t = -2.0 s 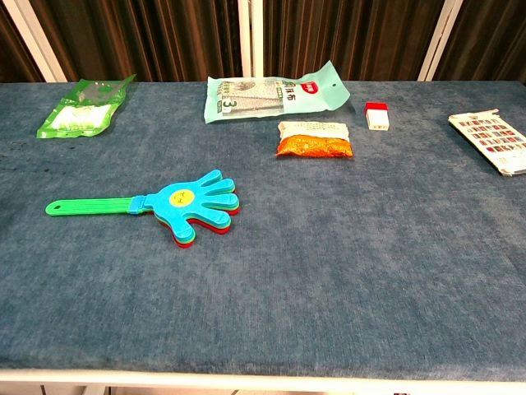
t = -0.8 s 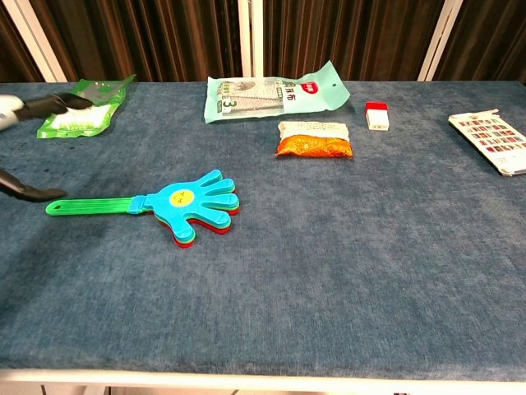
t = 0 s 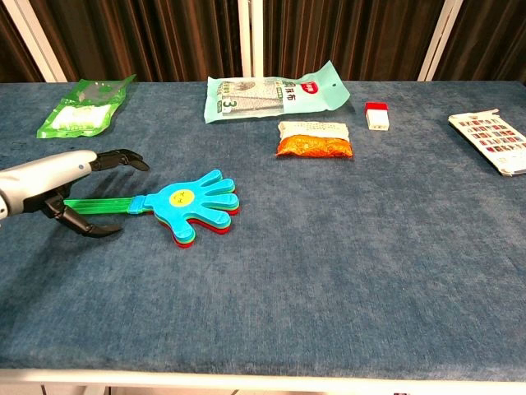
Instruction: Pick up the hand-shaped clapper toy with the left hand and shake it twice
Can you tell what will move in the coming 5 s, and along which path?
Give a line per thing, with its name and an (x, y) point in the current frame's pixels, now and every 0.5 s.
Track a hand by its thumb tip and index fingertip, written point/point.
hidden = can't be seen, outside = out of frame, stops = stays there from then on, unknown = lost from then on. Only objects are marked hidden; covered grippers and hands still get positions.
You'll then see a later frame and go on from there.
blue hand-shaped clapper toy with green handle: (164, 205) (164, 205) (163, 183) (152, 180) (134, 114) (92, 46) hidden hidden hidden hidden (70, 73)
left five-fingered robot hand: (121, 228)/(148, 169) (132, 216)/(145, 193) (129, 190)/(138, 169) (113, 188)/(122, 168) (120, 167)/(127, 156) (111, 118)/(104, 117) (28, 44)/(16, 30) outside outside outside (50, 101)/(43, 91)

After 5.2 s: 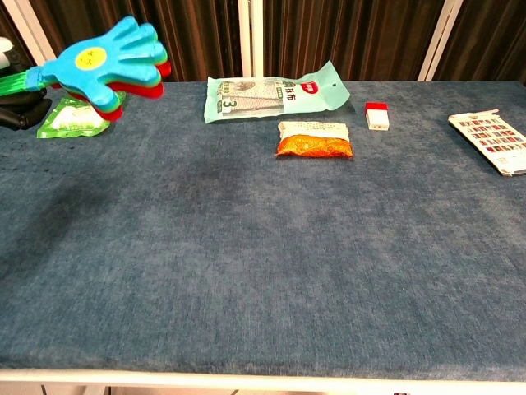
blue hand-shaped clapper toy with green handle: (70, 73) hidden (81, 65) (88, 99) (94, 132) hidden (94, 133) hidden hidden (104, 156) hidden
left five-fingered robot hand: (50, 101)/(43, 91) (10, 16)/(17, 9) (50, 83)/(48, 73) (63, 132)/(55, 121) (42, 91)/(36, 83) (30, 33)/(24, 29) (55, 140)/(49, 127) (55, 59)/(52, 45) (52, 23)/(50, 9) (60, 107)/(57, 91) (59, 75)/(56, 61)

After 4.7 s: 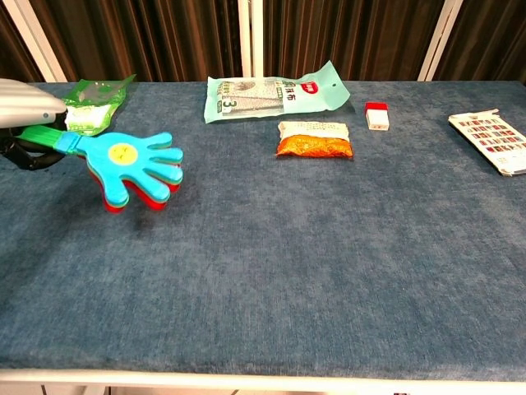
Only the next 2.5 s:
blue hand-shaped clapper toy with green handle: (104, 156) hidden (102, 47) (119, 140) (170, 109) (175, 158)
left five-fingered robot hand: (64, 155)/(61, 138) (57, 19)/(54, 7) (81, 81)/(72, 68) (83, 147)/(78, 130) (140, 132)/(134, 121) (120, 148)/(147, 85)

